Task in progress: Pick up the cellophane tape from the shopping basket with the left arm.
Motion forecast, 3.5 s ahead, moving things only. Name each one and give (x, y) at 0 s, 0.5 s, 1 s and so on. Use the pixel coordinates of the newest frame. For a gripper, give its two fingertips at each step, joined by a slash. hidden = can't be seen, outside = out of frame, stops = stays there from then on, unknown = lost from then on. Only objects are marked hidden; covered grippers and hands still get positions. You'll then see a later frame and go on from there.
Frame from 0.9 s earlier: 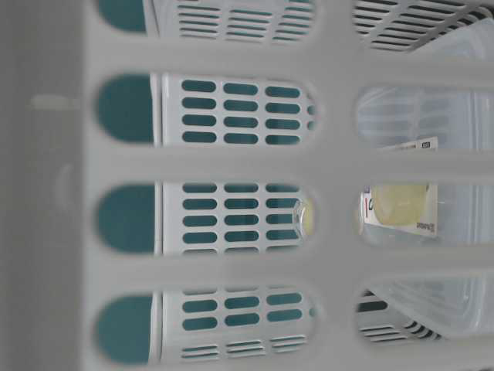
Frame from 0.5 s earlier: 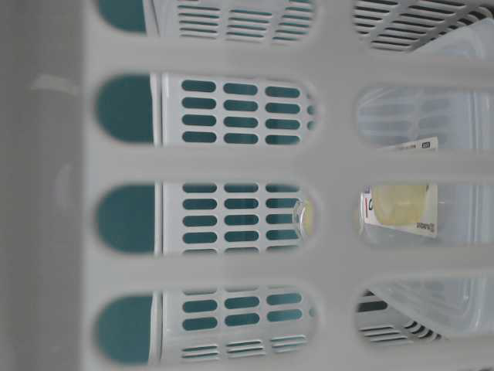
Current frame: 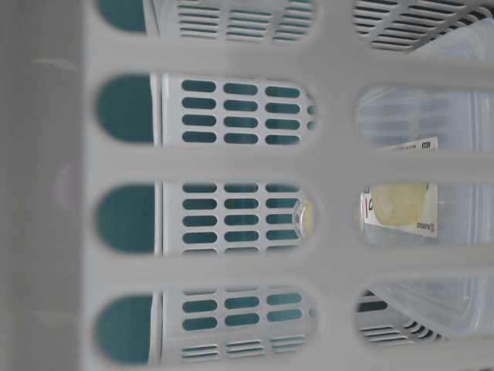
yellowish cellophane tape roll: (399, 189) (399, 189) (399, 189) (400, 189) (312, 185) (182, 179) (147, 183) (111, 188)
black robot gripper: outside (249, 198)/(254, 188) (328, 192)/(319, 179) (413, 191)/(393, 177) (337, 189)/(322, 176) (198, 182)/(193, 172) outside outside

